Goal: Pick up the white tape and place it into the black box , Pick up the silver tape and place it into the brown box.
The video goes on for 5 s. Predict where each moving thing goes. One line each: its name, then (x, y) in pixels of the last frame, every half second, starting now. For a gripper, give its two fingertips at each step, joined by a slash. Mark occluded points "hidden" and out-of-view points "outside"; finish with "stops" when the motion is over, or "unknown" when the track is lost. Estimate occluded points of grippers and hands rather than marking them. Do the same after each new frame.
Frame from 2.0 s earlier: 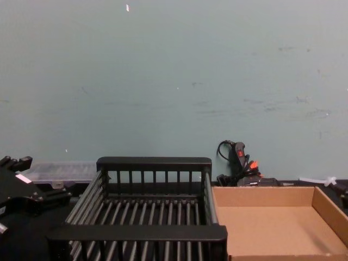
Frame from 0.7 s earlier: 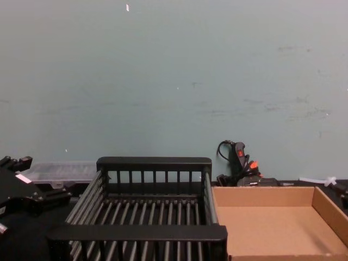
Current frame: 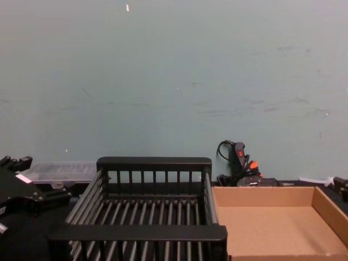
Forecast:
robot's right gripper: (337, 177)/outside (328, 189)/outside (315, 209)/outside (314, 247)/outside outside outside outside outside outside outside outside

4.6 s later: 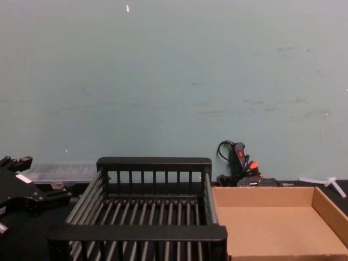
silver tape roll: hidden hidden hidden hidden (318, 248) (315, 207) (304, 197) (292, 197) (287, 201) (286, 208) (289, 223)
robot's right gripper: outside outside outside outside (327, 242)/(334, 238) (324, 186)/(331, 183) (311, 162)/(317, 159) (295, 172)/(302, 169) (293, 189)/(299, 186) (292, 190)/(299, 186) (283, 194)/(306, 183)

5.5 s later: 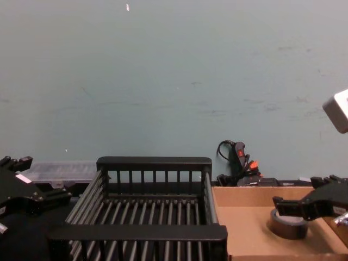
robot's right gripper: (277, 197)/(313, 180) (279, 190)/(316, 175) (283, 200)/(321, 185) (285, 236)/(326, 219) outside/(304, 246) outside/(269, 257) outside outside outside outside outside

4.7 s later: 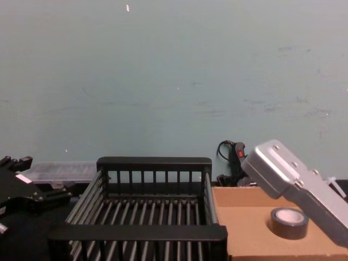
white tape roll: hidden hidden hidden hidden hidden hidden hidden hidden (205, 252) (213, 202) (210, 171)
robot's right gripper: outside outside outside outside outside outside outside outside (221, 227)/(226, 223) (229, 172)/(234, 169) (229, 142)/(233, 139)

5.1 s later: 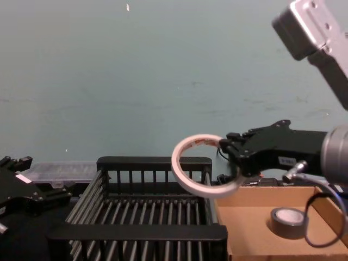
white tape roll: (209, 166) (188, 161) (170, 176) (162, 188) (167, 196) (170, 214) stops
robot's right gripper: (225, 139)/(229, 136) (204, 136)/(208, 132) (184, 150)/(188, 147) (175, 162)/(179, 158) (173, 163)/(181, 156) (165, 169)/(187, 150) (160, 173)/(192, 146) (174, 152)/(208, 126) (228, 142)/(265, 117) (273, 165)/(313, 143) (284, 190)/(325, 169)

